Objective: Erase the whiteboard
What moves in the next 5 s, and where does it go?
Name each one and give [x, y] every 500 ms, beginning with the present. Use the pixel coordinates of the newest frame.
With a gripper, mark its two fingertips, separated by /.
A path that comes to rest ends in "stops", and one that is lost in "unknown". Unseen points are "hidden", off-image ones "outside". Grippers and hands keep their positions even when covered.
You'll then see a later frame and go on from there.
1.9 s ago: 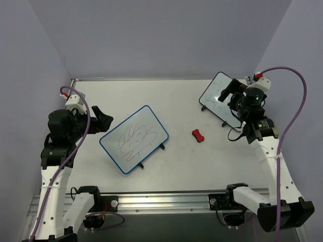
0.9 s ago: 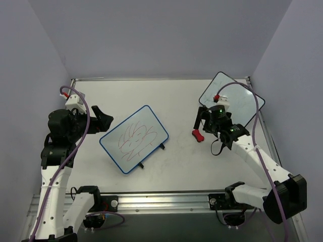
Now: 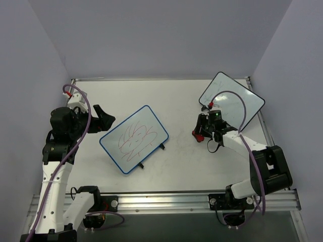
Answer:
red bone-shaped eraser: [198, 136] [198, 136] [197, 135] [197, 135] [197, 135] [197, 135] [197, 135] hidden [158, 126] hidden hidden
left gripper: [115, 118]/[98, 105] [115, 118]/[98, 105] [115, 118]/[98, 105] [115, 118]/[98, 105] [115, 118]/[98, 105] [116, 118]/[98, 104] [114, 117]/[98, 103] [109, 116]/[94, 99] [111, 116]/[96, 98] [112, 116]/[98, 98] [116, 124]/[104, 106]
right gripper: [195, 134]/[205, 136] [194, 135]/[204, 136] [193, 136]/[203, 136] [192, 136]/[203, 136] [192, 137]/[202, 136] [192, 137]/[201, 136] [193, 137]/[200, 136] [189, 133]/[196, 132] [159, 129]/[166, 126] [147, 129]/[154, 126] [142, 130]/[148, 127]

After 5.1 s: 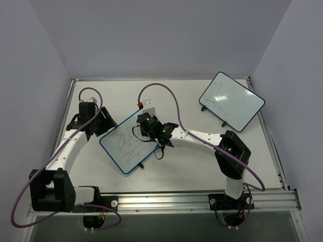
right gripper: [141, 131]/[148, 128] [137, 133]/[143, 130] [137, 132]/[144, 129] [132, 135]/[139, 132] [125, 140]/[132, 137] [132, 132]/[139, 129] [133, 131]/[140, 128] [127, 136]/[133, 133] [120, 142]/[127, 139] [129, 134]/[136, 131] [119, 140]/[126, 137]

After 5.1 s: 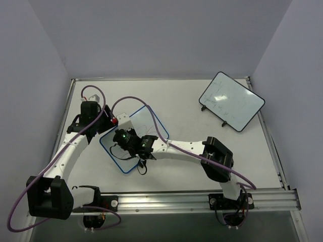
red bone-shaped eraser: hidden hidden hidden hidden hidden hidden hidden hidden hidden [142, 136] [149, 132]
right gripper: [118, 142]/[124, 139] [122, 138]/[129, 135] [135, 131]/[142, 128] [137, 134]/[144, 131] [127, 142]/[134, 139] [139, 136]/[145, 133] [150, 130]/[156, 127] [138, 136]/[144, 133] [152, 129]/[158, 126] [142, 136]/[149, 133] [146, 134]/[153, 131]

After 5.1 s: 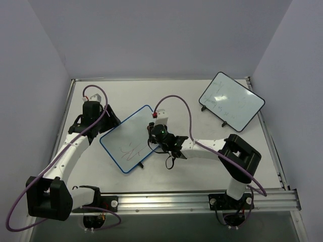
red bone-shaped eraser: [151, 131] [158, 130] [149, 135] [152, 134] [148, 138] [147, 142] [154, 140] [143, 144] [136, 144] [143, 139] [133, 141]
right gripper: [149, 133]/[155, 130] [155, 131]/[161, 128] [146, 137]/[153, 134] [149, 136]/[156, 132] [145, 140]/[152, 136] [144, 144]/[151, 140] [151, 142]/[158, 138] [140, 146]/[146, 142] [133, 146]/[139, 143] [140, 141]/[146, 138] [130, 143]/[137, 140]

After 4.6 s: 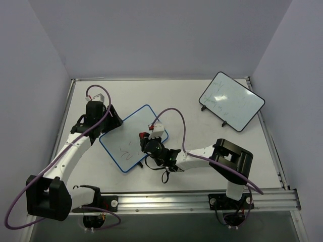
red bone-shaped eraser: [144, 138] [129, 143] [122, 149] hidden hidden hidden hidden hidden hidden hidden hidden
right gripper: [141, 140]/[147, 137] [126, 145]/[133, 141] [119, 151]/[126, 148] [127, 145]/[133, 142] [126, 144]/[132, 141] [115, 152]/[122, 149] [115, 157]/[121, 154] [126, 152]/[133, 149] [135, 146]/[141, 143] [125, 153]/[131, 150] [137, 148]/[143, 146]

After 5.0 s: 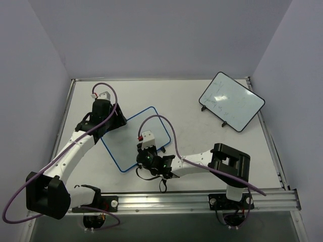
left gripper: [127, 122]/[118, 103] [127, 122]/[118, 103] [127, 122]/[118, 103] [128, 122]/[120, 103] [129, 121]/[121, 102] [130, 121]/[121, 102] [127, 119]/[118, 100] [121, 115]/[110, 96] [115, 111]/[103, 93] [115, 112]/[101, 94] [114, 113]/[100, 95]
right gripper: [138, 147]/[144, 145] [140, 145]/[146, 143] [117, 147]/[124, 144] [110, 151]/[116, 148] [121, 146]/[128, 144] [134, 139]/[141, 137] [145, 133]/[152, 132] [153, 131]/[159, 130] [181, 112]/[187, 111] [182, 106]/[189, 104] [179, 105]/[193, 105]

